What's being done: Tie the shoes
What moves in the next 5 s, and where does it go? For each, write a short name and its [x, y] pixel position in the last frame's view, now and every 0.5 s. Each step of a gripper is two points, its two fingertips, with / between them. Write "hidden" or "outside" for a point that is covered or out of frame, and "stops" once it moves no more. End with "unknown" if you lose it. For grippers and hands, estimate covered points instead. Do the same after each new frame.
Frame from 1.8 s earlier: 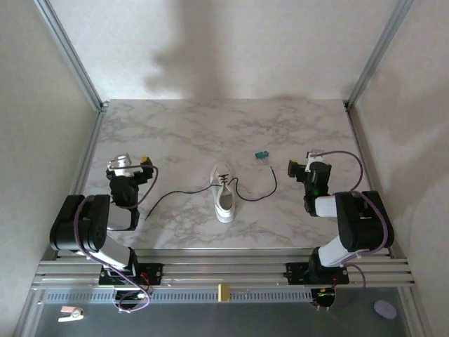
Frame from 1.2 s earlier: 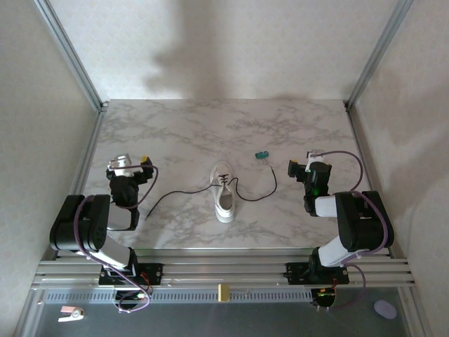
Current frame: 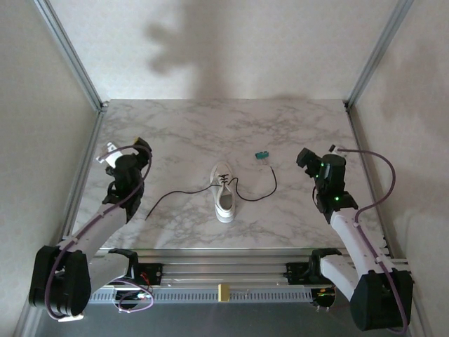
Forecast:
robot's left gripper: [117, 157]/[136, 140] [158, 159]/[181, 150] [167, 163]/[190, 155] [166, 166]/[189, 158] [164, 169]/[187, 160] [154, 184]/[174, 169] [157, 203]/[169, 185] [157, 209]/[166, 191] [152, 208]/[160, 190] [151, 210]/[158, 193] [152, 208]/[157, 196]
robot's right gripper: [307, 152]/[327, 164] [280, 171]/[294, 175] [270, 176]/[280, 177] [272, 176]/[278, 176] [274, 177]/[276, 177] [273, 168]/[273, 168] [276, 169]/[276, 169] [277, 169]/[277, 169] [276, 171]/[276, 171] stops

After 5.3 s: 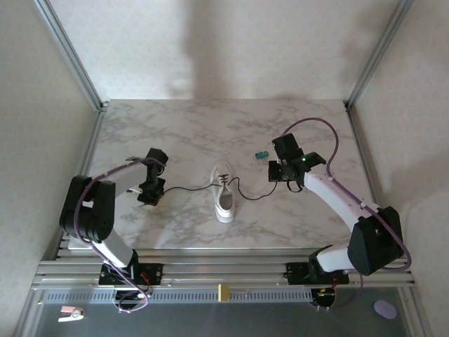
black shoelace: [220, 186] [220, 185] [215, 172] [210, 159] [203, 160] [201, 164] [199, 173] [197, 181] stops
robot's left gripper: [154, 203]/[155, 199] [154, 198]/[154, 197] [152, 131]/[152, 131] [165, 125]/[166, 125] [163, 136]/[163, 136] [164, 140]/[164, 140] [174, 144]/[174, 144] [172, 143]/[172, 143] [178, 131]/[179, 131] [180, 140]/[181, 140] [179, 140]/[179, 140]
robot's right gripper: [277, 172]/[277, 172] [279, 170]/[279, 170] [280, 149]/[280, 149] [237, 125]/[237, 125] [201, 131]/[201, 131] [192, 143]/[192, 143] [173, 171]/[174, 171] [214, 158]/[222, 158] [193, 192]/[199, 185] [158, 210]/[162, 201] [151, 217]/[154, 208]

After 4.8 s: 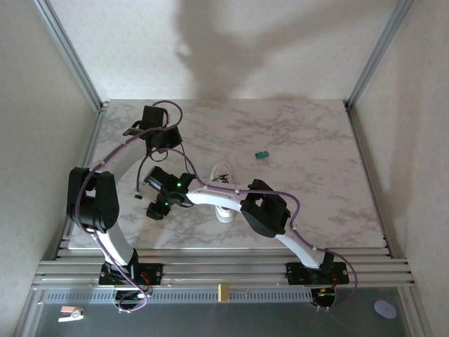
black shoelace: [199, 180] [199, 180] [199, 180] [198, 180] [197, 180] [197, 180] [197, 180] [197, 179] [198, 176] [200, 171] [201, 167]
robot's left gripper: [179, 140]/[179, 140] [179, 140]/[180, 140] [180, 140]/[180, 140] [181, 142]/[181, 142] [174, 133]/[175, 133] [175, 134]/[175, 134] [175, 134]/[175, 134] [175, 134]/[175, 134] [175, 135]/[175, 135] [178, 137]/[178, 136] [176, 130]/[176, 130]
robot's right gripper: [151, 214]/[155, 205] [151, 218]/[155, 210] [154, 210]/[154, 210] [157, 206]/[157, 206] [144, 210]/[151, 197] [146, 212]/[153, 199] [150, 214]/[156, 202] [155, 205]/[156, 203] [159, 212]/[159, 212] [164, 199]/[164, 199] [193, 165]/[193, 165]

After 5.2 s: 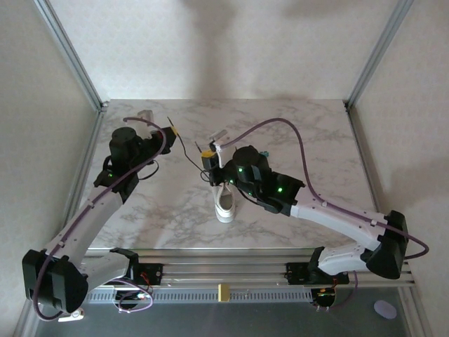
black shoelace: [202, 165] [211, 169] [207, 173] [206, 177] [207, 177] [206, 179] [206, 175] [202, 166] [204, 164] [205, 172] [199, 182]
robot's left gripper: [174, 129]/[174, 129] [179, 135]/[180, 135] [163, 139]/[163, 139] [160, 138]/[160, 138] [161, 139]/[161, 139] [160, 158]/[160, 158] [163, 158]/[163, 158] [161, 132]/[161, 132] [168, 133]/[168, 133] [175, 162]/[177, 161] [156, 156]/[172, 147]
robot's right gripper: [203, 155]/[203, 155] [233, 158]/[233, 158] [229, 180]/[229, 180] [229, 198]/[229, 198] [231, 189]/[231, 189] [221, 179]/[221, 179] [227, 162]/[227, 162] [214, 158]/[214, 158] [212, 146]/[212, 146] [209, 148]/[209, 148] [209, 161]/[209, 161]

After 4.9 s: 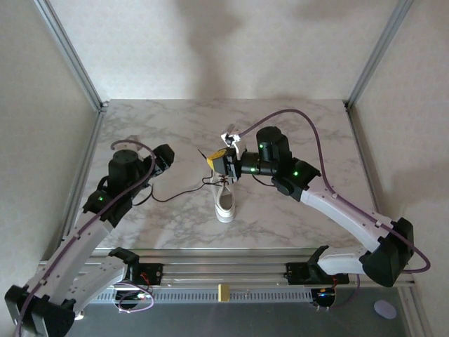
black shoelace: [199, 182] [201, 183] [201, 183] [201, 183] [202, 183] [203, 183] [203, 183] [204, 183] [205, 183] [209, 186] [210, 189]
robot's left gripper: [151, 158]/[168, 148] [193, 165]/[203, 161] [207, 177]/[220, 176] [213, 182]/[223, 182] [215, 184]/[224, 184] [211, 186]/[218, 186] [212, 187]/[216, 187] [208, 190]/[219, 189] [216, 190]/[217, 190] [215, 185]/[215, 185] [216, 181]/[216, 181]
robot's right gripper: [208, 160]/[208, 160] [213, 162]/[213, 162] [213, 163]/[213, 163] [214, 164]/[214, 164] [215, 162]/[215, 162] [216, 162]/[216, 162] [218, 161]/[218, 161] [218, 161]/[218, 161] [218, 162]/[218, 162] [228, 166]/[228, 166] [229, 187]/[229, 187]

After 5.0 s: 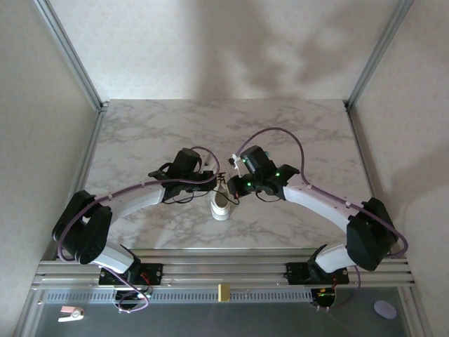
robot's right gripper: [229, 187]/[229, 187] [227, 190]/[227, 190] [223, 184]/[223, 184] [220, 177]/[220, 177] [219, 181]/[224, 180] [226, 182]/[235, 179] [229, 188]/[236, 186] [230, 188]/[230, 188] [226, 187]/[226, 187] [222, 183]/[222, 183] [225, 181]/[233, 178]

